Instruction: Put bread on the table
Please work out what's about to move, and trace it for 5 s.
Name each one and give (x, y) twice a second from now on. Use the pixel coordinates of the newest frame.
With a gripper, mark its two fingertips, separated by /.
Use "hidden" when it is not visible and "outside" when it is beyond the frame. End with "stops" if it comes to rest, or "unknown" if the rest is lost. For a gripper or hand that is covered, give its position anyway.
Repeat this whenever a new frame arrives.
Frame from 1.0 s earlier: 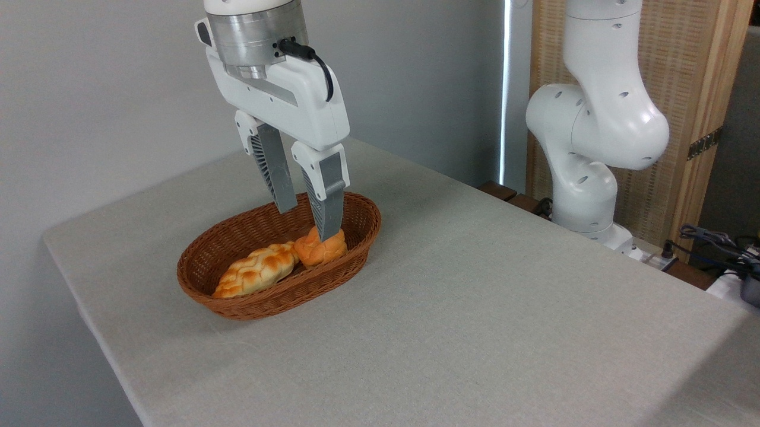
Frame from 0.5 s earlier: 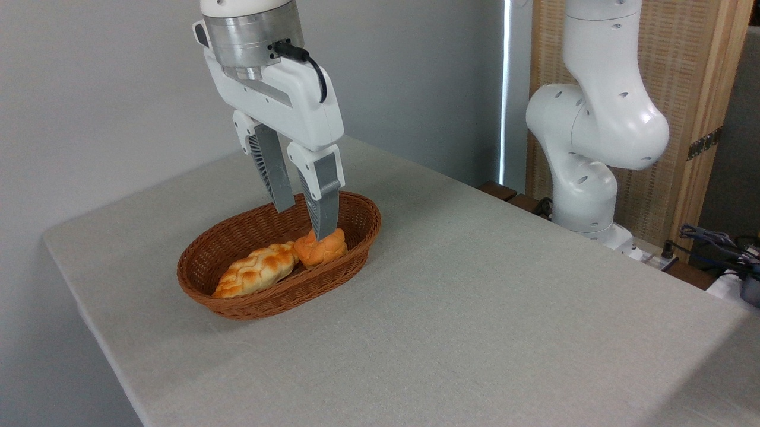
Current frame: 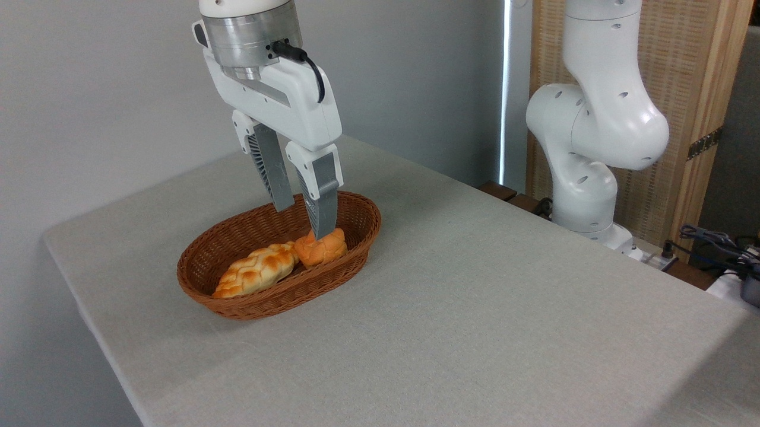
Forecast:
long braided bread: (258, 270) (258, 270) (258, 270) (258, 270) (258, 270) (258, 270) (258, 270) (257, 269) (260, 253) (274, 244) (302, 283)
robot gripper: (284, 209)/(324, 237) (283, 207)/(322, 236) (269, 209)/(303, 237) (246, 224)/(276, 252) (237, 251)/(268, 279) (237, 261)/(268, 288) (237, 261)/(268, 288) (242, 262)/(264, 281) (245, 243)/(266, 262) (257, 233)/(279, 253) (284, 271)/(307, 293)

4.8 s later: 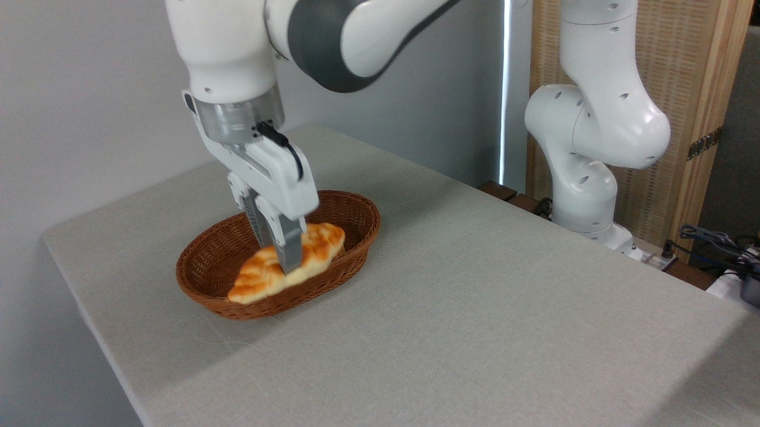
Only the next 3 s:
long braided bread: (286, 263) (325, 312) (329, 328) (332, 344) (334, 350) stops
robot gripper: (270, 251)/(292, 273) (305, 300)/(329, 323) (302, 304)/(330, 331) (299, 307)/(332, 338) (295, 259)/(333, 290) (284, 212)/(324, 240) (278, 204)/(318, 230)

